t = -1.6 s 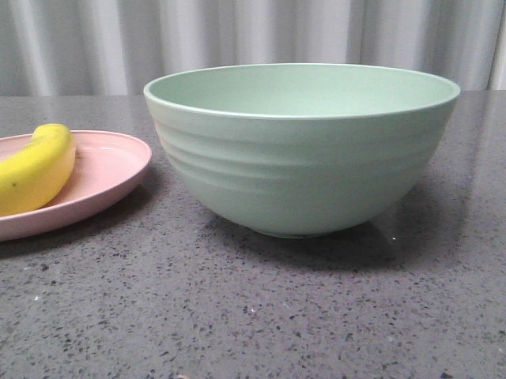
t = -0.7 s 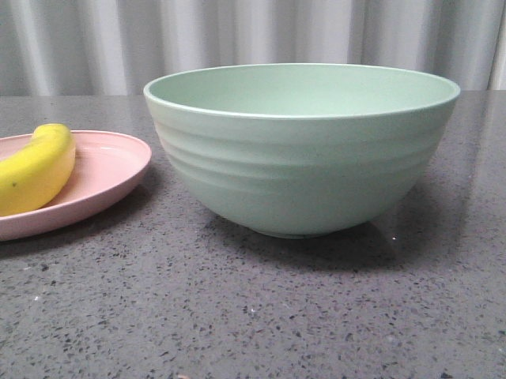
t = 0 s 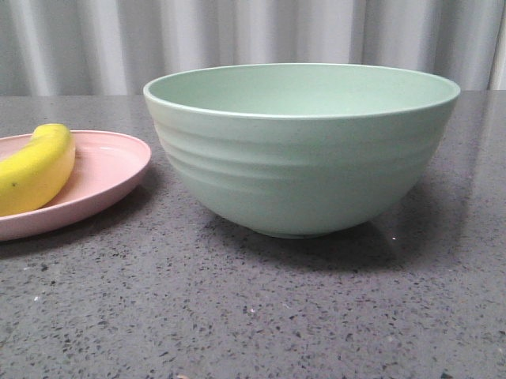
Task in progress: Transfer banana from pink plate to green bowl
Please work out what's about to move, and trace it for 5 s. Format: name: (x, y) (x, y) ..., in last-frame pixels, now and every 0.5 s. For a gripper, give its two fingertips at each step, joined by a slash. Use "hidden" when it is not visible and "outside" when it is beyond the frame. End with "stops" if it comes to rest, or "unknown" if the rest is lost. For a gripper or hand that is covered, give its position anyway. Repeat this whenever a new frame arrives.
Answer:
yellow banana: (28, 174) (28, 174) (28, 174) (28, 174) (28, 174) (28, 174) (28, 174) (28, 174) (28, 174) (38, 175) (46, 139)
left black gripper: outside outside outside outside outside outside outside outside (60, 164)/(16, 156) (71, 187)/(30, 172) (77, 146)/(38, 134)

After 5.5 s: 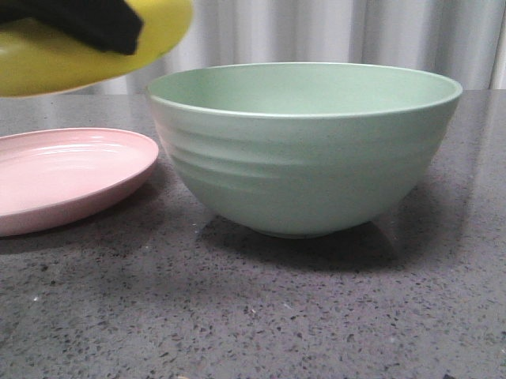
yellow banana: (83, 46) (134, 38) (141, 46) (165, 45) (249, 58) (331, 83) (330, 102) (323, 114) stops
left black gripper: (134, 46)/(91, 41) (220, 22)/(170, 22) (228, 33)/(178, 30) (228, 33)/(178, 30) outside outside outside outside outside outside outside
right black gripper: outside outside (270, 39)/(416, 24) (280, 28)/(423, 20) (309, 7)/(418, 7) (308, 8)/(388, 13) outside outside outside outside outside

